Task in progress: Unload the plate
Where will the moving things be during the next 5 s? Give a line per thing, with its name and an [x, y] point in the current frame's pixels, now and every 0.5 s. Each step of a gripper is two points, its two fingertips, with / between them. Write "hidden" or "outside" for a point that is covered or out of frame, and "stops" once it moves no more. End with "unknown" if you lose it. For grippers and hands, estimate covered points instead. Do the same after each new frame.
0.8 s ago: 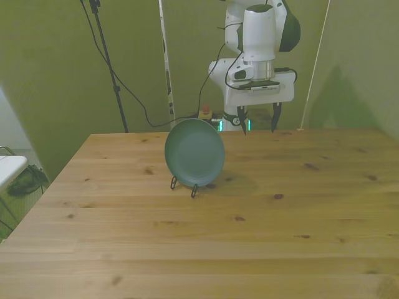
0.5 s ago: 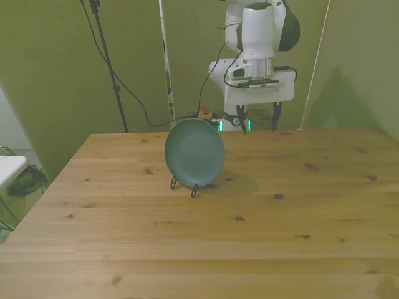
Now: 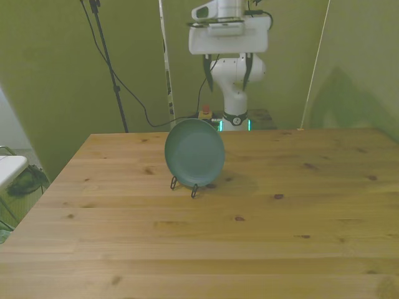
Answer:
gripper: [221, 94]/[249, 93] [200, 81]/[229, 77] [164, 93]/[191, 84] [170, 121]/[195, 107] [183, 130]/[207, 112] [189, 120]/[211, 101] [186, 125]/[209, 105] [178, 120]/[197, 100] [182, 130]/[196, 106] [194, 128]/[205, 103] [193, 134]/[203, 108]

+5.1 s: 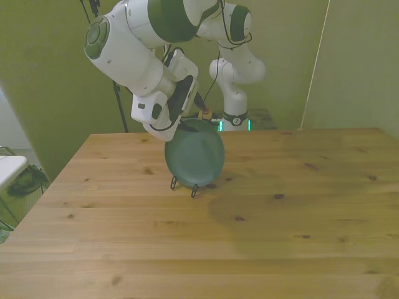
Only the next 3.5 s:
green plate: [195, 153] [195, 153] [195, 152] [190, 140] [185, 129] [181, 143] [186, 211] [160, 238]
gripper: [195, 131]/[204, 109] [199, 128]/[205, 113] [201, 122]/[201, 121] [198, 118]/[198, 118] [194, 94]/[194, 94] [205, 112]/[205, 112] [218, 194]/[218, 194] [204, 230]/[204, 230]

